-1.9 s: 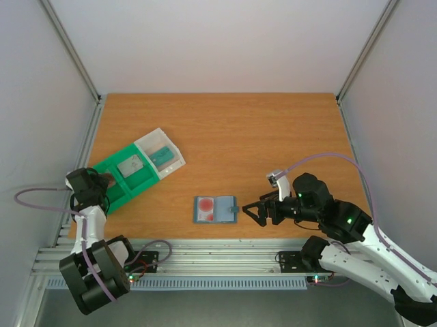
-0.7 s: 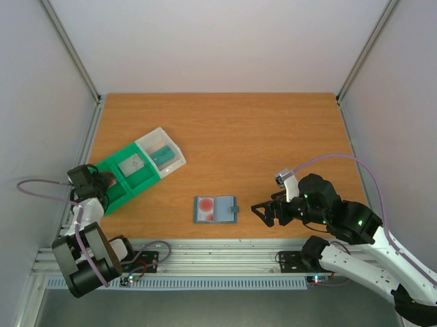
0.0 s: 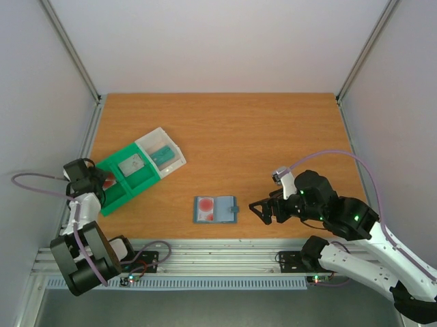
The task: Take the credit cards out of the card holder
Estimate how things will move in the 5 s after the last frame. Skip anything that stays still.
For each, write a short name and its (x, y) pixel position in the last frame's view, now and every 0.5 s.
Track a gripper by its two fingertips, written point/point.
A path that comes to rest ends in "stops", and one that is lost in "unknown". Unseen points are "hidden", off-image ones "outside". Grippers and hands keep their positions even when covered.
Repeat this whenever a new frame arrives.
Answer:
robot's left gripper: (94, 180)/(99, 171) (90, 181)/(98, 168) (93, 166)/(94, 164) (100, 174)/(100, 174) (99, 174)/(100, 173) (101, 172)/(112, 154) (133, 172)/(142, 161) (159, 186)/(167, 181) (181, 202)/(188, 199) (195, 207)/(199, 205) (199, 205)/(201, 204)
robot's right gripper: (250, 211)/(266, 189) (249, 210)/(265, 188) (249, 210)/(265, 188) (247, 209)/(264, 188) (248, 205)/(266, 186) (252, 201)/(273, 186) (237, 202)/(251, 193) (225, 203)/(231, 199) (214, 205)/(218, 203) (212, 208)/(215, 206) (212, 208)/(215, 207)

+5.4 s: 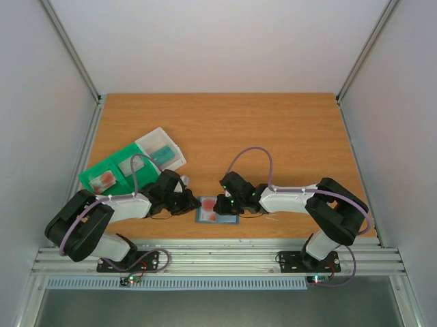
white card with red circles: (208, 209) (209, 209) (209, 209) (210, 209) (214, 209) (212, 210) (217, 209) (222, 209) (219, 212) (215, 202) (212, 192)
robot's left gripper: (200, 205)/(201, 205) (200, 205)/(201, 205) (200, 205)/(202, 205) (200, 205)/(202, 204) (199, 205)/(201, 204) (199, 205)/(201, 204) (198, 205)/(200, 204) (191, 199)/(201, 195) (195, 195)/(205, 193) (200, 196)/(206, 193) (207, 187)/(208, 185)
robot's right gripper: (213, 209)/(216, 207) (215, 207)/(216, 207) (215, 208)/(217, 206) (215, 207)/(217, 206) (218, 208)/(220, 207) (216, 208)/(217, 208) (219, 206)/(219, 206) (224, 207)/(224, 207) (222, 209)/(222, 209) (222, 201)/(222, 201) (217, 191)/(217, 191)

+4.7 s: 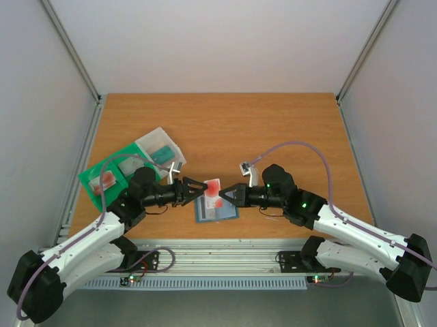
white card with red circles: (213, 193) (211, 191) (210, 198) (212, 210) (215, 219) (215, 220) (214, 220) (209, 200) (206, 182) (204, 175) (198, 177)
robot's left gripper: (204, 191)/(208, 187) (208, 185)/(208, 185) (208, 192)/(208, 192) (210, 201)/(210, 201) (216, 211)/(216, 211) (215, 211)/(215, 211) (214, 212)/(214, 212) (196, 193)/(203, 193) (193, 188)/(197, 186) (198, 186)/(199, 184) (194, 186)/(194, 186)
robot's right gripper: (219, 193)/(219, 193) (217, 192)/(218, 191) (226, 193)/(229, 188) (220, 205)/(225, 195) (214, 212)/(217, 202) (217, 215)/(219, 205) (219, 213)/(219, 213) (215, 197)/(215, 197) (213, 180)/(213, 180) (212, 174)/(212, 174) (212, 179)/(216, 177)

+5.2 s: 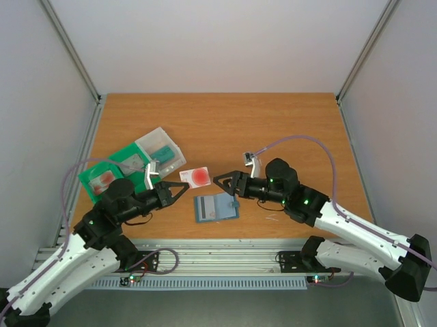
white card with red circles: (195, 178) (163, 176) (131, 174) (107, 176) (101, 181) stops
robot's left gripper: (189, 185)/(189, 185) (171, 174)/(171, 174) (136, 168)/(136, 168) (103, 174)/(103, 174) (102, 178)/(102, 178) (103, 174)/(103, 174) (105, 173)/(105, 173) (102, 173)/(103, 172) (96, 173)/(101, 169) (86, 169)/(96, 160) (103, 168)/(103, 167)
robot's right gripper: (213, 184)/(223, 178) (220, 191)/(234, 180) (224, 196)/(239, 184) (230, 201)/(245, 187) (235, 201)/(251, 187) (240, 196)/(258, 180) (247, 193)/(266, 176) (251, 191)/(270, 175) (253, 191)/(273, 176) (253, 192)/(273, 176) (249, 194)/(268, 180)

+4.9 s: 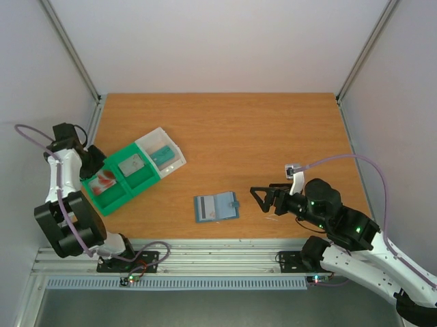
robot's left gripper: (101, 166)/(102, 165) (101, 176)/(102, 175) (99, 178)/(100, 176) (102, 182)/(103, 181) (97, 176)/(109, 163) (108, 167)/(125, 150) (147, 176)/(159, 170) (173, 195)/(181, 192) (179, 203)/(185, 200) (183, 203)/(187, 200) (192, 205)/(199, 201)
robot's right gripper: (249, 194)/(269, 180) (247, 195)/(266, 180) (247, 197)/(266, 181) (251, 199)/(269, 183) (249, 201)/(268, 186) (241, 202)/(261, 189) (225, 200)/(232, 196) (213, 203)/(218, 201) (211, 206)/(215, 204) (211, 208)/(212, 208) (209, 210)/(209, 210)

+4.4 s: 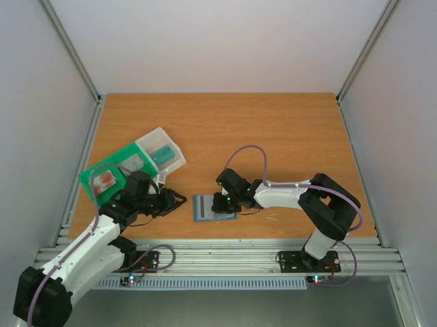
robot's left gripper: (182, 203)/(187, 200) (192, 205)/(198, 201) (193, 203)/(200, 198) (194, 204)/(202, 199) (197, 202)/(204, 197) (206, 207)/(212, 202) (215, 209)/(222, 204) (209, 203)/(216, 200) (206, 204)/(213, 200) (204, 206)/(211, 203) (205, 207)/(211, 204)
robot's right gripper: (211, 208)/(212, 208) (209, 210)/(209, 210) (207, 210)/(207, 210) (207, 210)/(207, 210) (207, 210)/(208, 210) (210, 208)/(212, 207) (223, 204)/(226, 202) (224, 205)/(227, 204) (221, 207)/(223, 205) (220, 209)/(222, 208) (219, 210)/(221, 209)

